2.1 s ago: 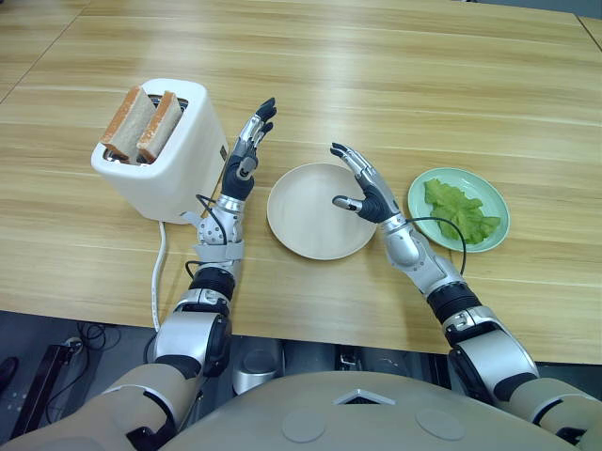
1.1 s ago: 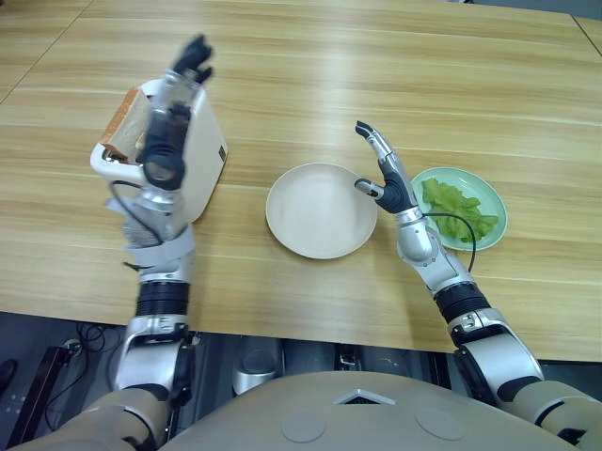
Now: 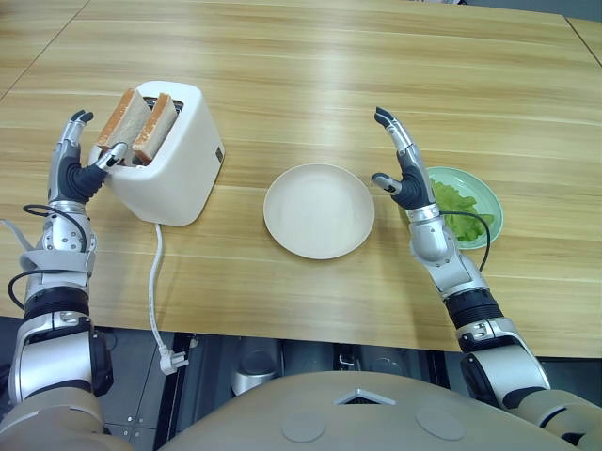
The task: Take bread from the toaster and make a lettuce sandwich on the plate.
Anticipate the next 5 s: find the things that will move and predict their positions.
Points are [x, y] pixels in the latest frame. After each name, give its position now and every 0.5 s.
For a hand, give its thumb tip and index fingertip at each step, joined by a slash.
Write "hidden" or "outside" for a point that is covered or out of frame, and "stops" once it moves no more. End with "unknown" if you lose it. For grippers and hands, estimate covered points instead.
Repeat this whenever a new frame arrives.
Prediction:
white bread slice: [131, 127] [129, 127] [115, 103] [117, 77] [188, 74] [249, 104] [278, 149] [307, 194] [319, 213] stops
green lettuce leaf: [457, 210] [457, 210] [457, 210] [457, 210] [457, 210] [457, 210] [457, 208] [456, 207] [458, 200] [459, 187] [435, 172]
left robot hand: [123, 148]/[91, 116] [118, 145]/[100, 127] [95, 100]/[72, 82] [87, 51]/[55, 29] [160, 41]/[134, 10] [234, 74]/[216, 42] [277, 123]/[267, 97] [320, 173]/[317, 151] [338, 193]/[335, 171] [339, 189]/[333, 161] [329, 156]/[326, 110]
right robot hand: [373, 178]/[375, 116] [371, 178]/[373, 116] [367, 179]/[370, 120] [365, 179]/[368, 121] [371, 176]/[375, 117] [391, 183]/[397, 132] [415, 199]/[426, 159] [440, 215]/[454, 186] [455, 215]/[468, 192] [460, 204]/[470, 182] [437, 190]/[446, 167]

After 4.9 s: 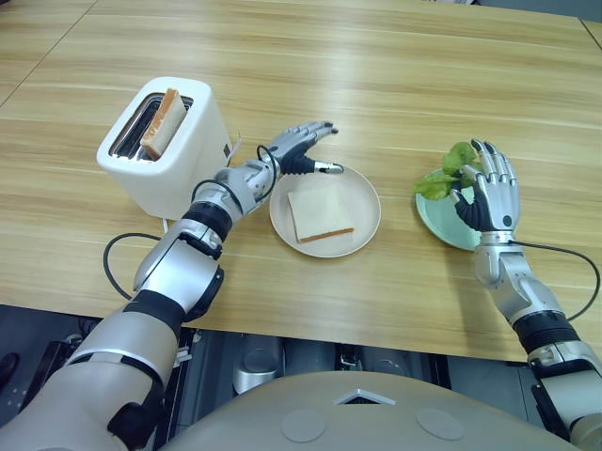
white bread slice: [161, 130] [161, 130] [157, 129] [156, 129] [156, 116] [157, 100] [157, 84] [212, 102] [297, 152] [314, 187] [316, 201]
green lettuce leaf: [451, 173] [369, 166] [326, 195] [310, 197] stops
left robot hand: [342, 169]/[337, 131] [275, 104]/[282, 25] [201, 116]/[185, 48] [173, 141]/[148, 89] [161, 124]/[137, 82] [149, 96]/[129, 63] [137, 69]/[120, 44] [191, 79]/[180, 58] [285, 129]/[278, 114] [305, 166]/[300, 153] [310, 180]/[304, 168]
right robot hand: [452, 192]/[463, 169] [373, 181]/[376, 161] [337, 210]/[333, 188] [313, 221]/[314, 193] [307, 226]/[310, 189] [305, 231]/[309, 185] [303, 235]/[308, 181] [330, 215]/[341, 159] [378, 191]/[403, 135] [351, 212]/[367, 152] [320, 244]/[325, 182]

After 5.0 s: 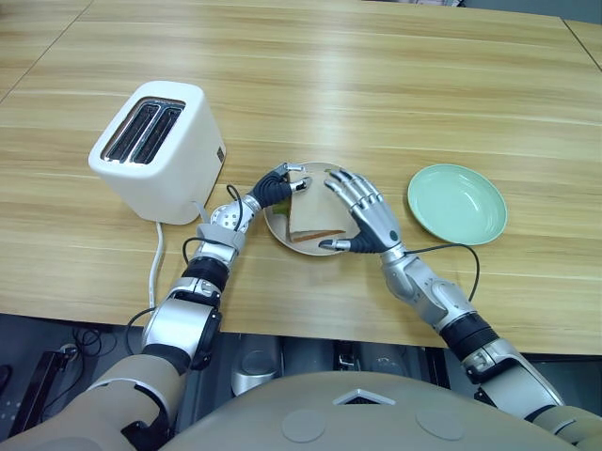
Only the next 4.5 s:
white bread slice: [314, 213] [314, 213] [314, 213] [314, 213] [314, 213] [313, 212] [311, 208] [308, 183] [308, 172] [309, 172]
white bread slice: [316, 201] [310, 208] [309, 211] [309, 211] [309, 211] [308, 210] [308, 206] [306, 180] [306, 170] [308, 170]
green lettuce leaf: [310, 198] [310, 198] [310, 198] [310, 198] [310, 198] [310, 197] [309, 193] [303, 170] [302, 160] [303, 160]
beige plate: [320, 210] [320, 210] [320, 210] [320, 210] [320, 210] [318, 209] [315, 204] [308, 179] [307, 168] [309, 167]
left robot hand: [310, 180]/[304, 168] [305, 186]/[297, 175] [287, 149]/[290, 136] [273, 126]/[284, 89] [275, 194]/[298, 153] [287, 276]/[295, 265] [284, 272]/[295, 261] [294, 232]/[301, 219] [283, 179]/[291, 160] [268, 142]/[279, 117]
right robot hand: [320, 244]/[325, 182] [308, 261]/[307, 209] [307, 262]/[306, 212] [324, 244]/[322, 187] [340, 240]/[335, 195] [324, 276]/[315, 266] [326, 274]/[318, 262] [331, 232]/[327, 220] [378, 193]/[376, 156] [422, 170]/[421, 108]

